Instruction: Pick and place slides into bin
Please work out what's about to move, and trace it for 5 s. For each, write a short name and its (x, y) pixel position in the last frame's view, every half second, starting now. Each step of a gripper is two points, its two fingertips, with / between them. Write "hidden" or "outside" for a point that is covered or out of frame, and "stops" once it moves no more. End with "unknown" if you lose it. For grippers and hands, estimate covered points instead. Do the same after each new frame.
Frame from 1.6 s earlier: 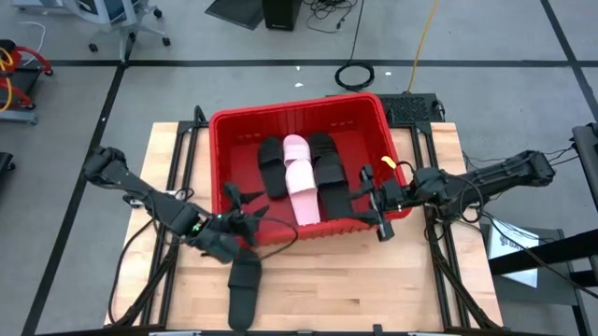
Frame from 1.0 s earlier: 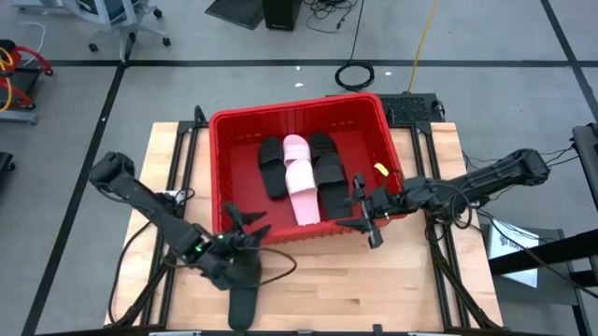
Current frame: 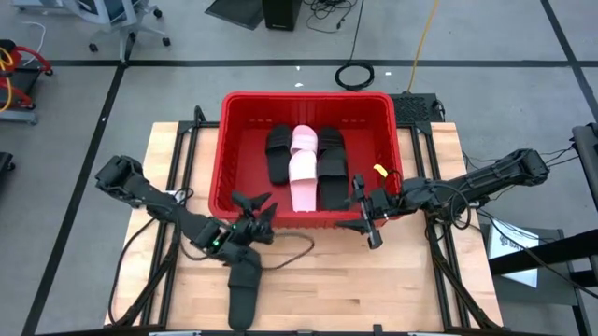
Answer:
black slide: (244, 289) (244, 289) (244, 289) (244, 289) (244, 289) (244, 289) (244, 287) (245, 282) (245, 278) stops
robot's left gripper: (271, 192)/(277, 202) (265, 232)/(269, 244) (258, 292)/(254, 308) (265, 302)/(260, 317) (274, 306)/(270, 321) (253, 284)/(252, 297) (246, 268)/(244, 280) (245, 251)/(246, 260) (245, 255)/(245, 256) (244, 257)/(244, 258) (247, 259)/(248, 260)
robot's right gripper: (333, 222)/(330, 209) (334, 224)/(330, 211) (335, 226)/(331, 213) (340, 239)/(335, 226) (343, 247)/(338, 234) stops

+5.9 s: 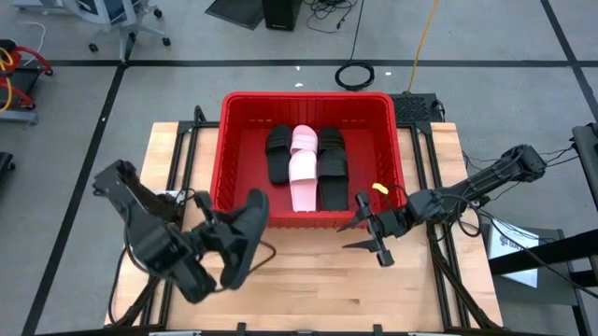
black slide: (244, 240) (250, 189) (256, 152) (276, 156) (279, 162) (278, 170) (276, 176) stops
robot's left gripper: (248, 211)/(248, 212) (248, 161)/(250, 163) (249, 127)/(250, 129) (275, 130)/(276, 133) (283, 139)/(283, 142) (272, 148)/(272, 150) (274, 156)/(275, 158) stops
robot's right gripper: (342, 246)/(337, 232) (333, 184)/(338, 172) (337, 147)/(345, 137) (338, 137)/(345, 127) (343, 131)/(350, 122) (339, 133)/(345, 124) stops

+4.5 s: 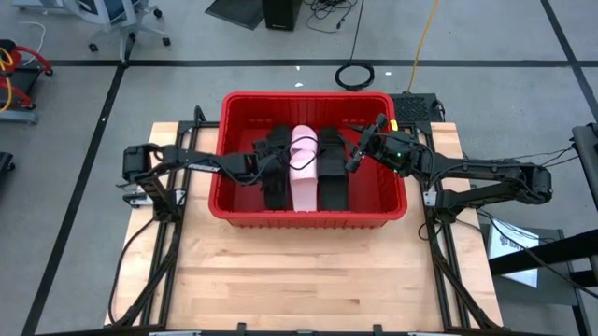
robot's left gripper: (276, 157)/(276, 159) (277, 158)/(278, 161) (276, 163)/(278, 173) (272, 147)/(276, 158) (272, 150)/(276, 160) (273, 151)/(277, 160) (266, 150)/(270, 160) (264, 148)/(268, 157) (264, 149)/(269, 158) (267, 152)/(271, 162) (272, 153)/(278, 168)

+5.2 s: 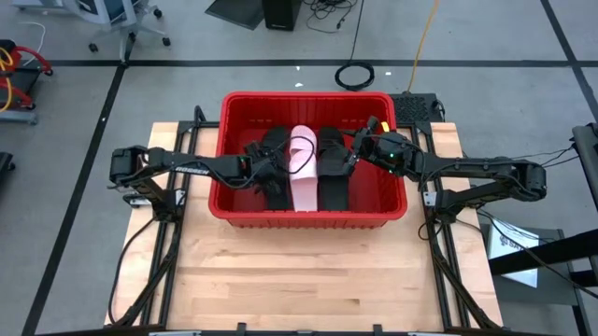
robot's left gripper: (269, 154)/(276, 170) (267, 145)/(274, 158) (254, 140)/(262, 152) (252, 144)/(257, 156) (266, 144)/(271, 156) (264, 138)/(270, 150) (263, 121)/(273, 133) (268, 141)/(277, 156) (265, 163)/(271, 180) (264, 165)/(270, 182) (275, 194)/(272, 213)
robot's right gripper: (332, 139)/(337, 129) (332, 139)/(337, 129) (332, 140)/(337, 131) (332, 140)/(337, 131) (332, 141)/(338, 132) (332, 141)/(338, 132) (331, 138)/(337, 129) (327, 147)/(332, 138) (340, 170)/(343, 159) stops

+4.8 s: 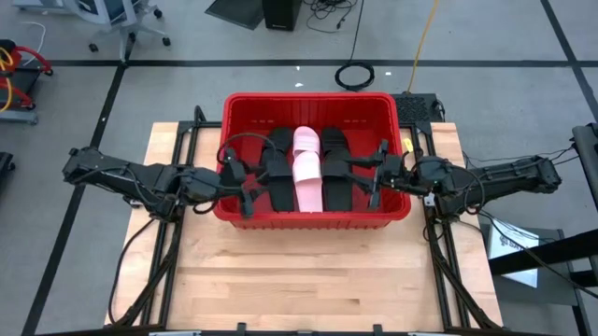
robot's left gripper: (266, 168)/(272, 184) (263, 183)/(261, 202) (255, 170)/(252, 188) (242, 168)/(238, 186) (238, 169)/(235, 187) (226, 166)/(224, 184) (207, 164)/(205, 182) (202, 165)/(200, 183) (206, 167)/(204, 185) (211, 171)/(209, 188) (216, 174)/(215, 191)
robot's right gripper: (343, 171)/(346, 160) (343, 171)/(345, 160) (343, 171)/(345, 160) (357, 166)/(359, 156) (380, 169)/(379, 157) (412, 164)/(408, 154) (436, 165)/(431, 155) (436, 166)/(431, 156) (434, 166)/(429, 156) (433, 167)/(429, 156) (411, 174)/(410, 163)

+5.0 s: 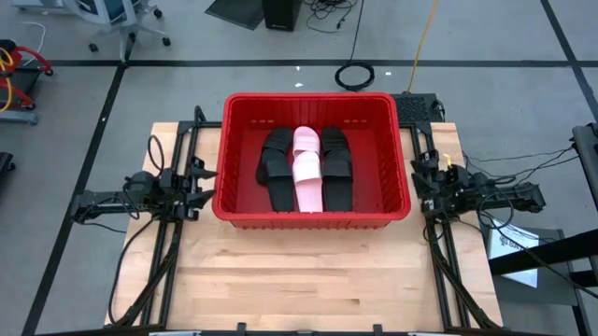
robot's left gripper: (216, 174)/(215, 191) (223, 177)/(222, 194) stops
robot's right gripper: (411, 174)/(410, 163) (387, 186)/(388, 175) (382, 189)/(384, 177) (383, 184)/(384, 173) (384, 178)/(386, 168) stops

